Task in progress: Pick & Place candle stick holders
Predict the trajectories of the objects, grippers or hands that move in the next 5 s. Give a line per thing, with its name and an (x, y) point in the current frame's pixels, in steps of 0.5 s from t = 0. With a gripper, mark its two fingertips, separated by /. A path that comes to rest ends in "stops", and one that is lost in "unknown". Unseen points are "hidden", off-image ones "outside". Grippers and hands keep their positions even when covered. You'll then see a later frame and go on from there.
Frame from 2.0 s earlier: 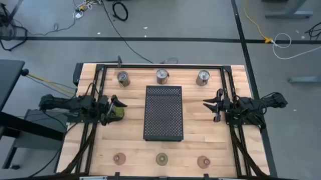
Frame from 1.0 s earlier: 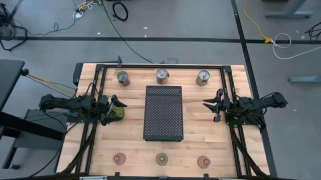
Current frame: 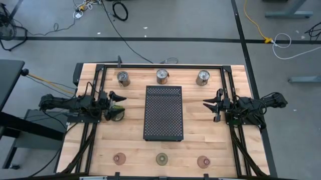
robot's left gripper: (126, 98)/(125, 108) (124, 93)/(125, 102) stops
robot's right gripper: (202, 103)/(202, 101) (204, 103)/(204, 100) (212, 96)/(211, 95) (217, 92)/(214, 91) (200, 127)/(200, 125) (202, 151)/(202, 151) (220, 162)/(222, 160) (211, 168)/(216, 161) (204, 165)/(209, 161) (204, 166)/(210, 161) (204, 167)/(212, 160)

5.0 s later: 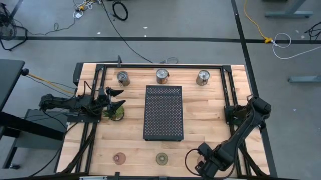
pink glass candlestick holder: (203, 162) (203, 162) (203, 162) (204, 154) (205, 146) (204, 134) (195, 111) (184, 100) (173, 91) (171, 93) (172, 95)
robot's right gripper: (204, 167)/(212, 160) (201, 167)/(209, 160) (203, 165)/(208, 161) (205, 165)/(209, 161) (205, 158)/(209, 154) (207, 138)/(211, 134) (196, 113)/(200, 109) (186, 101)/(189, 97) (176, 92)/(178, 87) (174, 96)/(176, 91) (175, 96)/(178, 91)

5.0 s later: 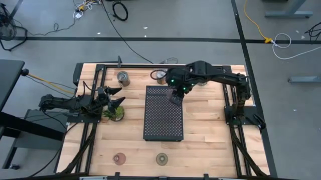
robot's right gripper: (175, 96)/(178, 91) (176, 97)/(178, 93) (175, 96)/(178, 91) (172, 96)/(175, 91) (172, 96)/(175, 91) (171, 95)/(175, 88) (171, 95)/(175, 88) (170, 92)/(174, 85) (178, 80)/(182, 73) (185, 67)/(192, 62) (204, 74)/(210, 69)

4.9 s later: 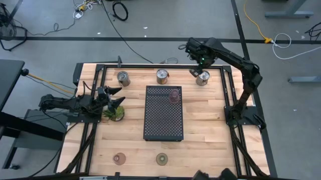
robot's right gripper: (201, 72)/(207, 67) (206, 73)/(211, 67) (203, 71)/(209, 65) (201, 73)/(211, 65) (203, 79)/(211, 72) (201, 77)/(209, 71) stops

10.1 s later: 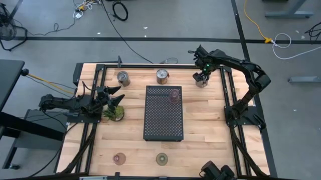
silver metal cylinder: (202, 80) (202, 81) (202, 81) (202, 81) (201, 77) (195, 75) (185, 75) (171, 80) (161, 87) (158, 92) (158, 91)
robot's right gripper: (198, 80)/(206, 75) (198, 83)/(206, 77) (198, 82)/(206, 76) (199, 80)/(206, 75) (199, 78)/(206, 73) (196, 69)/(203, 62) (186, 73)/(193, 65) (172, 80)/(177, 72) (163, 87)/(168, 78) (158, 92)/(163, 83) (159, 91)/(163, 82)

